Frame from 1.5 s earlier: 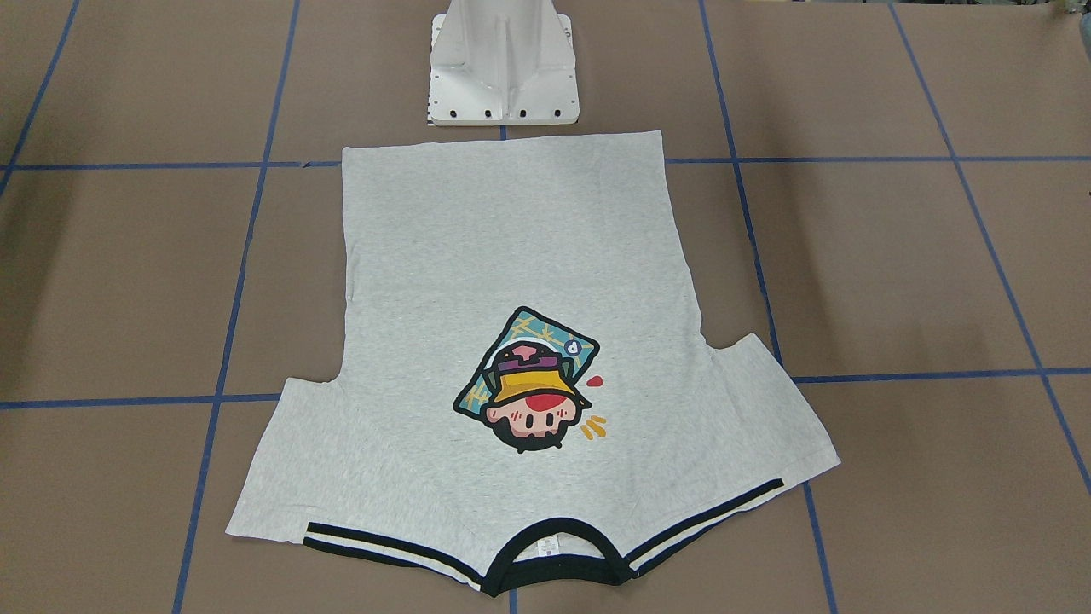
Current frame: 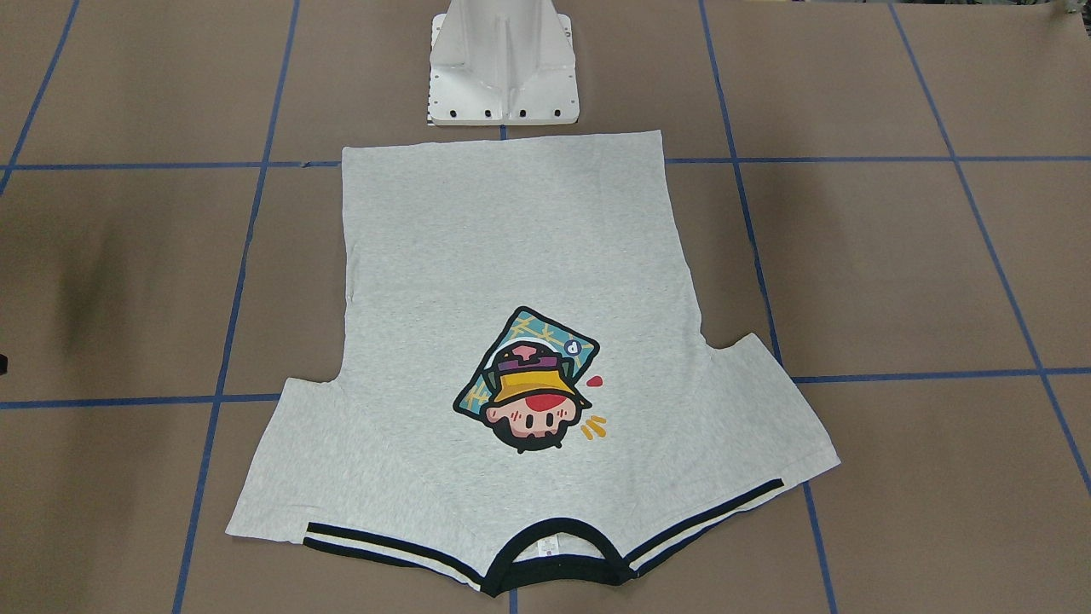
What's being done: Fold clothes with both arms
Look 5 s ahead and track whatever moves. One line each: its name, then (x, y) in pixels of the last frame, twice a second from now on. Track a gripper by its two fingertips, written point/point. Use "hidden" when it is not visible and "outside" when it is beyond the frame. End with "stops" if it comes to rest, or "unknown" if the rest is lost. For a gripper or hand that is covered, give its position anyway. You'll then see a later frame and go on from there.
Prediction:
robot's left gripper: outside outside outside outside/(1089, 281) stops
robot's right gripper: (16, 378)/outside (128, 441)/(47, 472) (243, 482)/(168, 509) (267, 501)/(197, 527) (265, 519)/(204, 540) (269, 518)/(226, 533) (269, 520)/(235, 532) (273, 521)/(239, 534) (267, 524)/(243, 533) (253, 529)/(245, 532) (245, 531)/(241, 533)

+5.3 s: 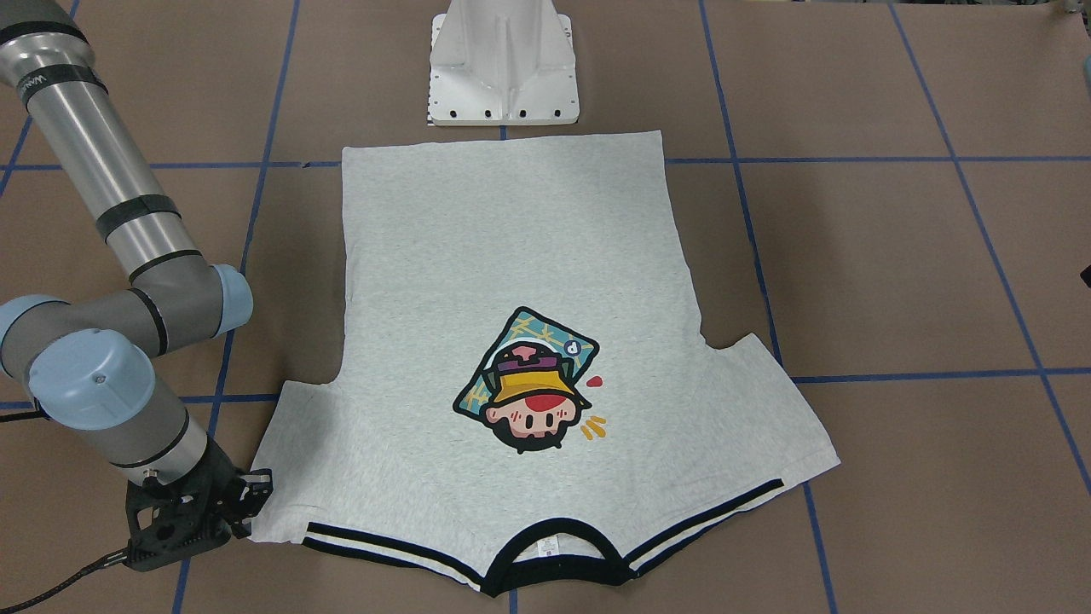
robot's left gripper: outside/(1088, 285) outside/(1088, 287) outside/(1089, 286) outside/(1089, 285) outside outside outside/(1087, 290) (1018, 348)/(955, 341) (932, 429)/(873, 433) (888, 453)/(832, 460) (840, 442)/(795, 449)
robot's right gripper: (253, 531)/(252, 531) (301, 501)/(300, 501) (370, 464)/(369, 464) (405, 503)/(403, 503) (425, 519)/(424, 519) (425, 520)/(423, 520) (453, 501)/(408, 508) (416, 431)/(342, 442) (364, 383)/(290, 390) (335, 357)/(264, 365) (335, 357)/(264, 365)

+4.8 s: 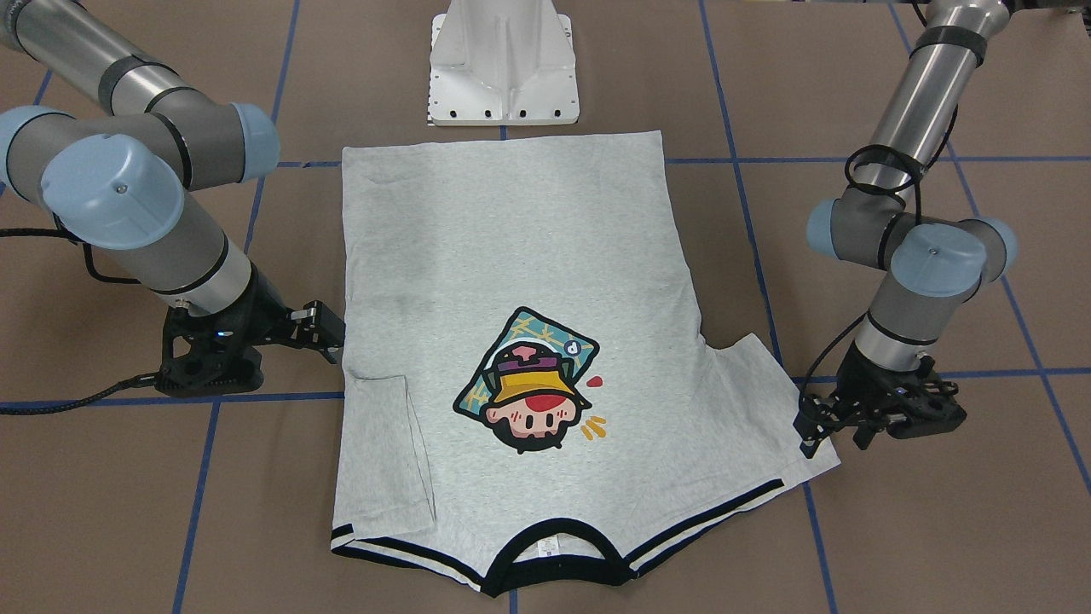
robot's left gripper: (857, 446)/(806, 454) (834, 444)/(799, 449) (841, 447)/(809, 453) (850, 451)/(817, 457) (849, 452)/(816, 457) (845, 452)/(813, 457) (843, 452)/(812, 456) (841, 451)/(810, 455) (836, 451)/(811, 455) (823, 453)/(818, 453) (812, 450)/(810, 450)

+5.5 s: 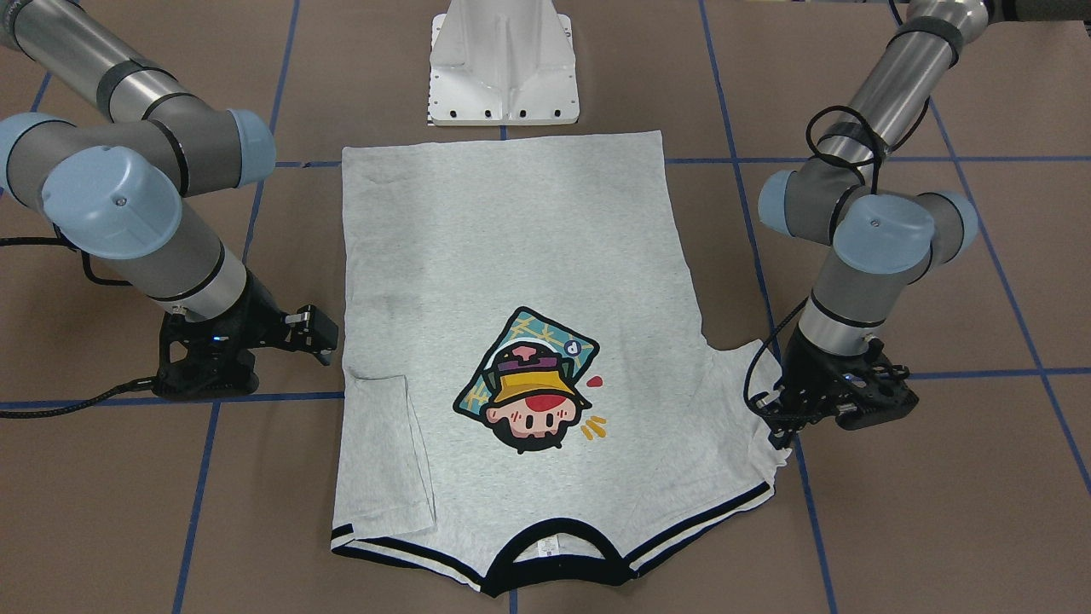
robot's left gripper: (777, 444)/(776, 445) (709, 450)/(707, 451) (678, 479)/(676, 480) (669, 481)/(664, 483) (688, 462)/(635, 478) (719, 412)/(663, 422) (768, 352)/(714, 358) (798, 296)/(744, 295) (793, 282)/(740, 278) (794, 256)/(741, 250) (786, 245)/(735, 240)
robot's right gripper: (327, 360)/(257, 367) (322, 363)/(252, 369) (321, 365)/(251, 371) (320, 366)/(251, 372) (320, 367)/(251, 373) (325, 364)/(256, 370) (341, 343)/(274, 348) (353, 287)/(289, 293) (352, 242)/(292, 246) (376, 197)/(319, 200) (395, 170)/(341, 171)

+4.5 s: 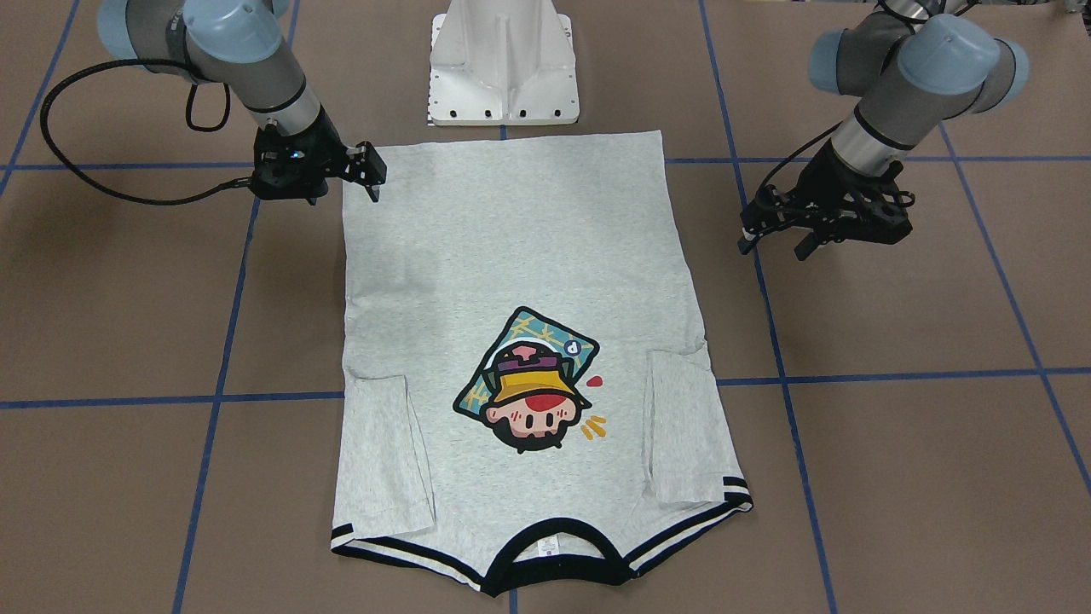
robot's right gripper: (376, 197)/(319, 200) (395, 170)/(341, 171) (366, 163)/(314, 165) (362, 160)/(311, 161) (377, 157)/(326, 158) (376, 162)/(326, 161) (373, 164)/(337, 163) (369, 164)/(339, 164) (365, 164)/(344, 164) (357, 164)/(353, 164) (354, 164)/(353, 164)

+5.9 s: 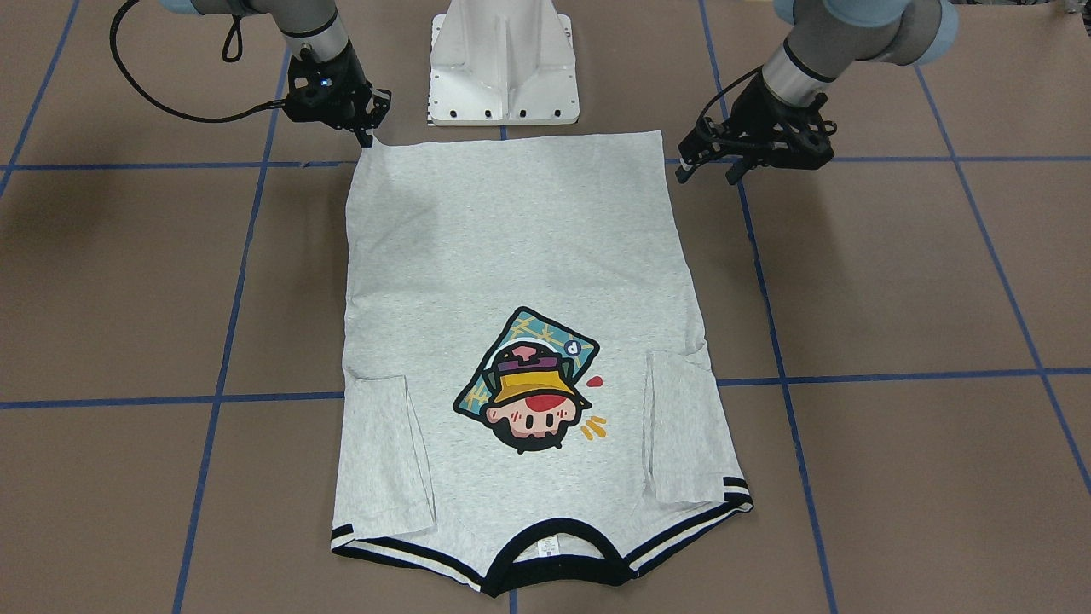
grey cartoon-print T-shirt: (525, 368) (526, 368) (526, 368) (527, 368) (527, 368) (527, 368) (527, 368) (527, 368) (526, 366) (521, 342) (518, 329)
robot's left gripper: (727, 185)/(681, 183) (673, 141)/(631, 144) (670, 131)/(630, 138) (673, 133)/(637, 141) (670, 135)/(641, 142) (664, 138)/(646, 142) (658, 139)/(650, 141) (654, 139)/(652, 140) (651, 132)/(650, 132) (645, 106)/(644, 107) (652, 73)/(651, 74)
robot's right gripper: (368, 146)/(367, 146) (375, 143)/(374, 143) (379, 142)/(377, 143) (378, 143)/(377, 143) (378, 143)/(376, 143) (378, 144)/(376, 144) (378, 143)/(376, 143) (379, 142)/(377, 142) (380, 133)/(379, 133) (363, 101)/(361, 102) (339, 73)/(337, 73)

